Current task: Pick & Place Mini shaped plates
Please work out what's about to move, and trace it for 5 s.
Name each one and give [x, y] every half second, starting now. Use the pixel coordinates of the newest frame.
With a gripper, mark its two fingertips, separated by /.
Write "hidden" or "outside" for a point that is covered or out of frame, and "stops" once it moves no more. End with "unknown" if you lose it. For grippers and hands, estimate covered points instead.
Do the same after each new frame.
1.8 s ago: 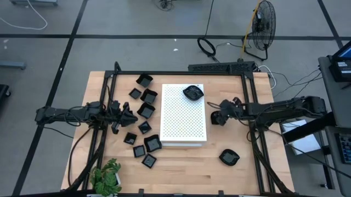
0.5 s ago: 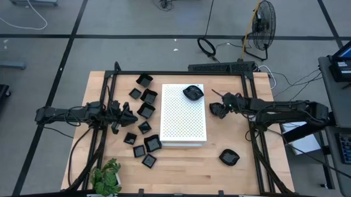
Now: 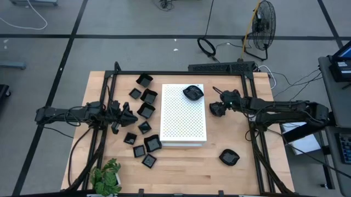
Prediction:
black oval dish: [217, 109] [217, 109] [217, 109] [217, 109] [216, 110] [216, 109] [207, 100] [199, 91] [195, 89] [194, 92] [193, 92]
robot's right gripper: [216, 101]/[220, 98] [220, 107]/[223, 104] [219, 106]/[222, 103] [219, 106]/[222, 103] [219, 106]/[220, 105] [219, 103]/[219, 103] [218, 79]/[218, 79] [205, 75]/[205, 75] [198, 83]/[198, 83] stops

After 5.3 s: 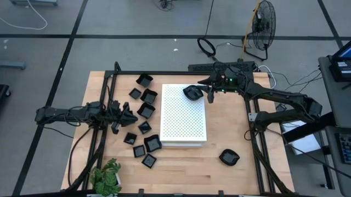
robot's right gripper: [197, 85]/[198, 82] [198, 85]/[199, 82] [201, 83]/[202, 80] [208, 102]/[208, 99] [222, 146]/[217, 140] [231, 159]/[230, 154] [230, 152]/[230, 146] [229, 151]/[229, 147] [230, 156]/[230, 153] [230, 160]/[230, 158] [226, 160]/[226, 160]

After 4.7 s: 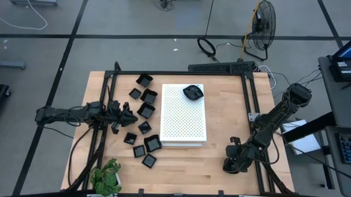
black oval dish: [231, 165] [218, 154] [204, 136] [189, 93] [191, 92] stops
robot's right gripper: [229, 160]/[229, 159] [220, 161]/[220, 161] [203, 125]/[203, 125] [193, 87]/[193, 87] [196, 83]/[196, 83] [195, 85]/[196, 83] [213, 95]/[213, 92] [222, 108]/[222, 108] [225, 110]/[225, 110] [222, 114]/[222, 114] [222, 121]/[222, 121]

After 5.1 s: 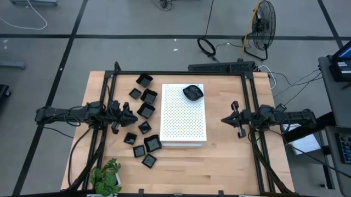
green potted plant: [106, 178] [106, 178] [106, 178] [106, 178] [106, 178] [106, 178] [106, 178] [106, 178] [106, 175] [107, 170] [108, 169]
robot's left gripper: [138, 119]/[138, 120] [138, 119]/[138, 120] [138, 119]/[138, 120] [138, 119]/[138, 120] [138, 118]/[138, 119] [138, 111]/[138, 112] [136, 98]/[136, 99] [125, 82]/[126, 82] [133, 73]/[139, 75] [140, 76]/[145, 77] [145, 81]/[149, 83]

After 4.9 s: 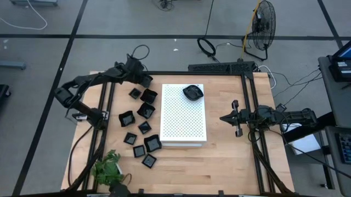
black wavy square bowl: [144, 80] [145, 81] [145, 84] [145, 84] [145, 84] [144, 80] [147, 75] [161, 83] [169, 90] stops
robot's left gripper: [144, 79]/[148, 81] [146, 83]/[151, 86] [148, 86]/[152, 89] [147, 85]/[152, 87] [148, 85]/[150, 86] [148, 84]/[149, 84] [148, 76]/[148, 76] [164, 90]/[164, 91] [169, 97]/[170, 98] [170, 97]/[170, 98] [146, 80]/[150, 84]

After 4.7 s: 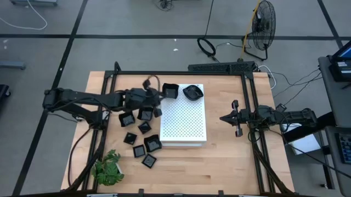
black wavy square bowl: [149, 99] [149, 99] [149, 99] [149, 99] [149, 99] [149, 99] [148, 96] [146, 92] [145, 88] [150, 78] [160, 78]
robot's left gripper: [167, 93]/[168, 95] [137, 84]/[144, 88] [141, 94]/[148, 97] [140, 97]/[146, 99] [140, 99]/[147, 101] [140, 97]/[147, 99] [142, 98]/[146, 99] [144, 98]/[144, 98] [139, 84]/[140, 84] [148, 71]/[148, 71] [161, 77]/[161, 77]

